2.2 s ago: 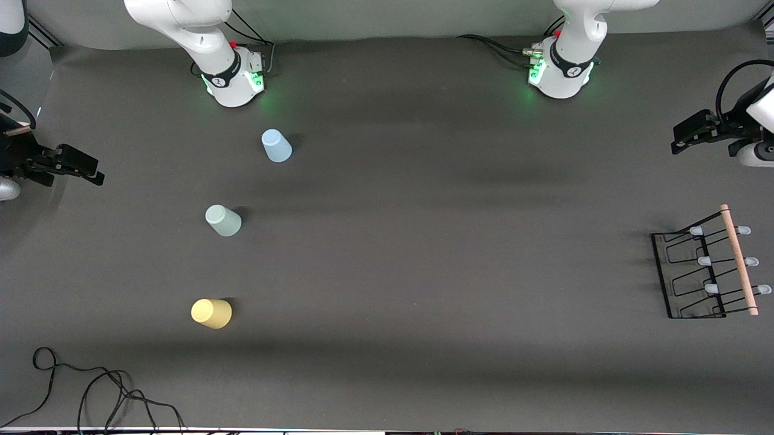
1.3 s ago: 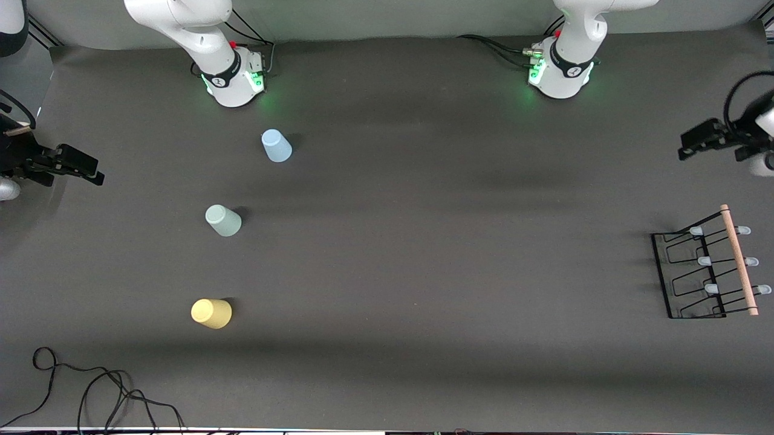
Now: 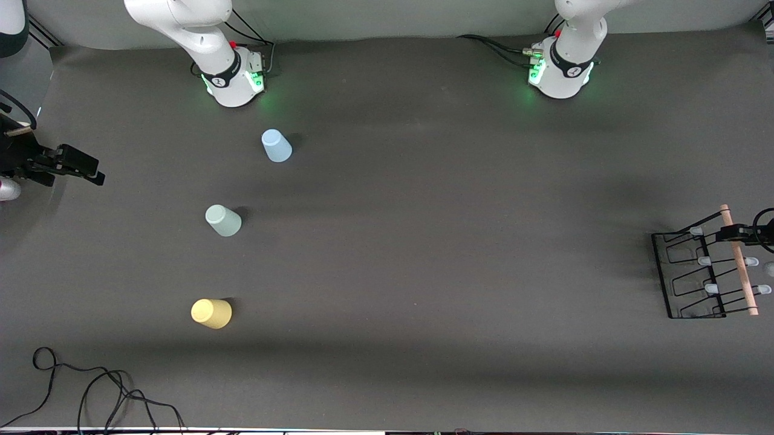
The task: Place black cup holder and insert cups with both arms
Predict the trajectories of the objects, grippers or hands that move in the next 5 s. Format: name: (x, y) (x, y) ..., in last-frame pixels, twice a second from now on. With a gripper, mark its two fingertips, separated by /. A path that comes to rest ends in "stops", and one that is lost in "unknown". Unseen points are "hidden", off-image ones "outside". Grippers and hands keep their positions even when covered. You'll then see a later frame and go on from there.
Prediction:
black wire cup holder with wooden handle: (709, 267) (708, 268) (695, 269) (638, 265) (579, 260) (548, 258) (518, 256) (487, 254) (457, 253) (426, 251) (416, 250)
robot's left gripper: (720, 237)/(749, 241) (721, 239)/(734, 241) (718, 244)/(725, 245) (662, 233)/(670, 233) (529, 232)/(536, 231) (450, 212)/(457, 212) (413, 222)/(419, 222) stops
robot's right gripper: (55, 182)/(101, 181) (54, 182)/(100, 181) (52, 182)/(98, 181) (53, 182)/(99, 181) (55, 182)/(101, 182) (57, 183)/(103, 182) (74, 184)/(119, 181) (96, 184)/(140, 182) (124, 157)/(165, 154) (155, 179)/(192, 176) (191, 213)/(223, 211)

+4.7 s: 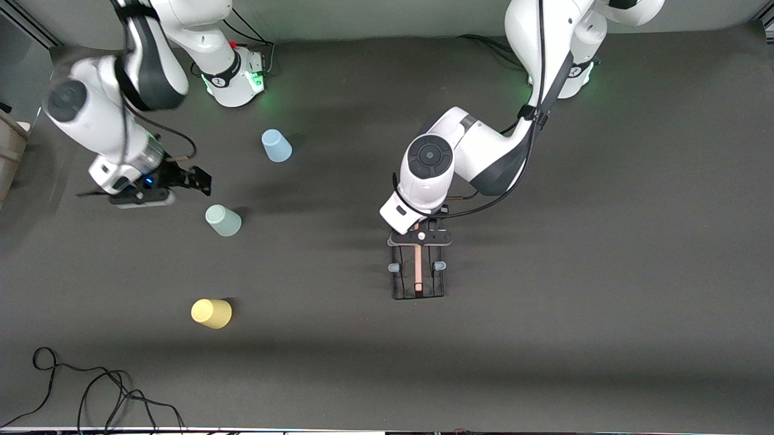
pale green cup: (224, 220) (224, 220) (224, 220) (219, 222) (172, 195) (239, 195) (310, 198) (373, 204) (383, 215) (383, 223) (383, 224)
robot's left gripper: (413, 223)/(419, 223) (403, 221)/(418, 221) (386, 223)/(424, 222) (477, 234)/(521, 228) (640, 233)/(685, 227) (684, 190)/(733, 184) (674, 149)/(722, 144) (677, 150)/(730, 148) (682, 171)/(738, 171) stops
robot's right gripper: (174, 196)/(208, 194) (198, 218)/(229, 216) (204, 218)/(234, 216) (206, 221)/(227, 219) (154, 194)/(180, 192) (182, 186)/(208, 193) (316, 180)/(337, 197) (365, 188)/(383, 206) (372, 202)/(389, 219) (373, 206)/(393, 228) (336, 202)/(364, 229)

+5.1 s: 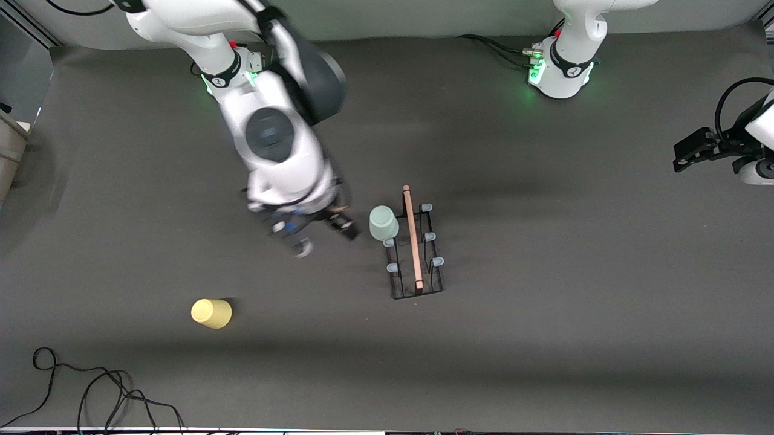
yellow cup: (212, 313) (212, 313) (212, 313) (212, 313) (207, 316) (183, 292) (235, 262) (328, 242) (381, 249) (386, 262) (389, 271)
robot's right gripper: (318, 208)/(349, 233) (166, 267)/(206, 277) (148, 309)/(186, 309) (181, 318)/(214, 317) (192, 314)/(216, 313) (165, 299)/(191, 299) (201, 251)/(228, 261) (320, 226)/(339, 246) (369, 235)/(386, 256) (373, 249)/(389, 268) (377, 258)/(392, 277)

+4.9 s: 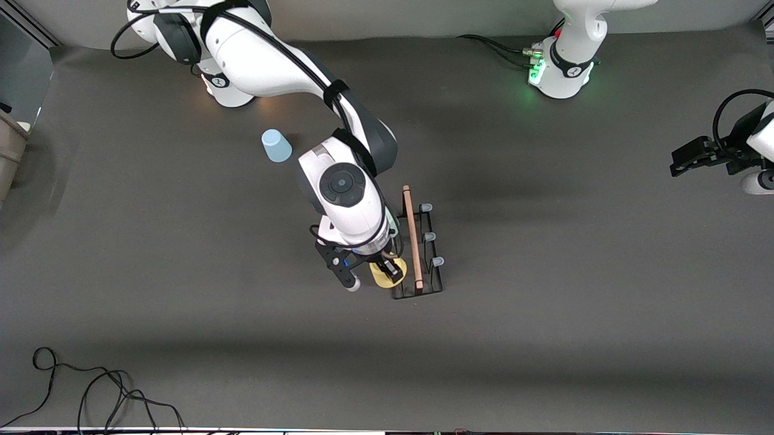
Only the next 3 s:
robot's right gripper: (376, 257)/(392, 276) (380, 259)/(398, 280) (373, 254)/(397, 280) (327, 194)/(360, 220) (220, 167)/(264, 180) (103, 182)/(148, 182) (46, 179)/(92, 177)

